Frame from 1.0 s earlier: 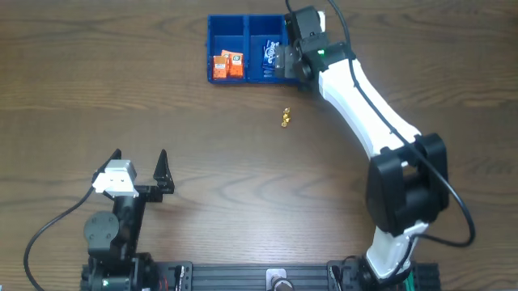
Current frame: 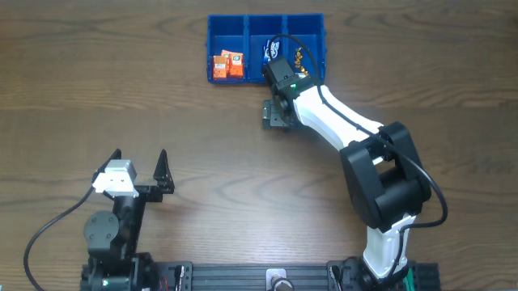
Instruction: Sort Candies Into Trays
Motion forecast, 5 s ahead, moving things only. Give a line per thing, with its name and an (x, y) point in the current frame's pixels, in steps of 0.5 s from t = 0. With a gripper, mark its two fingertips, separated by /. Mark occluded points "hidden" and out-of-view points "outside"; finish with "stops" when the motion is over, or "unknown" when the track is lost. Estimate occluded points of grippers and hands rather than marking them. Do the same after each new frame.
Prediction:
robot's right gripper: (274, 119)/(307, 120) (282, 120)/(297, 121) (285, 116)/(290, 117) (298, 36)/(304, 37) (314, 40)/(320, 40) (294, 39)/(333, 40) (365, 6)/(422, 12) (386, 107)/(436, 114) (373, 140)/(419, 144) (368, 145)/(413, 149) (368, 145)/(413, 149)

